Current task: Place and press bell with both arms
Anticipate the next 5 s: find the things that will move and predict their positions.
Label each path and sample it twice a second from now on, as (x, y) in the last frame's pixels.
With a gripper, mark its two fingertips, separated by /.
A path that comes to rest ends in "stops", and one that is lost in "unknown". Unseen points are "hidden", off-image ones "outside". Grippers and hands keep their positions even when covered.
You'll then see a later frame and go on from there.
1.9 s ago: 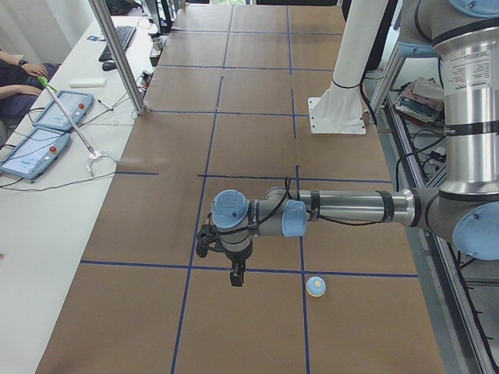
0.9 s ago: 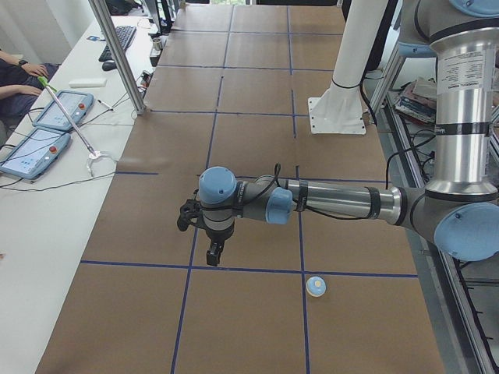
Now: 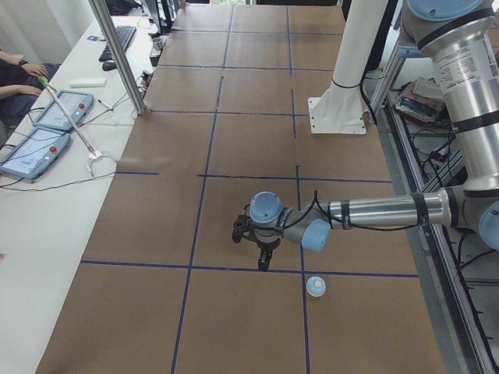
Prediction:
small blue and white bell: (316, 286) (316, 286) (316, 286) (315, 286) (315, 285) (314, 285) (294, 254) (269, 215) (246, 176) (232, 140) (223, 119)
right gripper: (263, 270)/(265, 266) (281, 284)/(284, 278) (299, 297)/(303, 289) (305, 300)/(309, 291) (305, 298)/(310, 289) (306, 296)/(310, 288) (288, 264)/(291, 256) (266, 225)/(268, 218) (246, 185)/(247, 179) (232, 147)/(232, 143) (225, 126)/(224, 121)

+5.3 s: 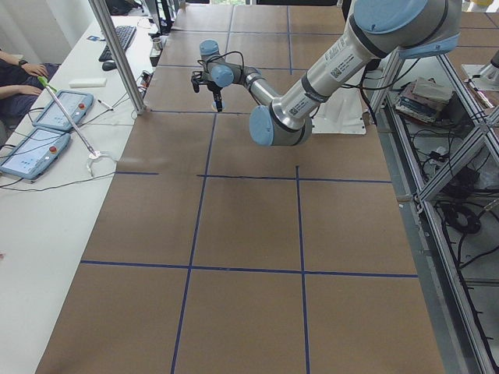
small blue and white bell: (218, 105) (215, 105) (213, 107) (212, 113) (211, 114) hidden hidden hidden hidden hidden (211, 115)
right gripper: (220, 111)/(218, 108) (217, 111)/(216, 108) (215, 112)/(214, 109) (214, 113)/(212, 109) (209, 107)/(209, 104) (206, 130)/(205, 127) (203, 166)/(201, 163) (205, 199)/(202, 195) (214, 228)/(214, 224) (224, 257)/(225, 253) (229, 271)/(231, 267)

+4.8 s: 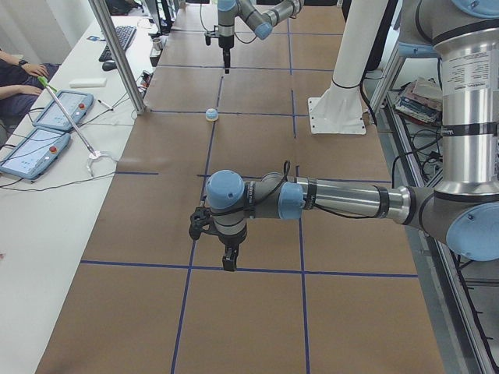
left gripper: (227, 73)/(227, 71) (219, 87)/(218, 85) (211, 101)/(210, 99) (212, 106)/(210, 104) (212, 109)/(210, 107) (209, 107)/(208, 105) (207, 106)/(206, 103) (208, 95)/(206, 93) (212, 71)/(211, 69) (221, 44)/(220, 41) (230, 26)/(229, 24)

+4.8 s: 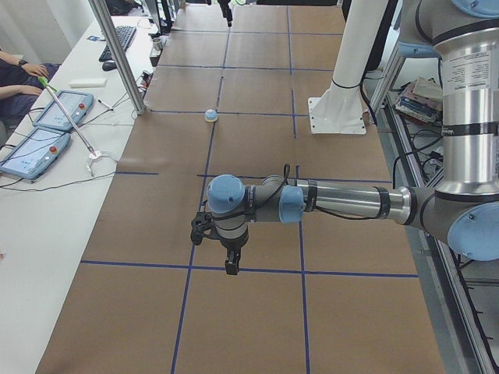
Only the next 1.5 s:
right gripper: (231, 274)/(233, 270) (235, 278)/(237, 274) (240, 281)/(241, 278) (242, 284)/(243, 280)

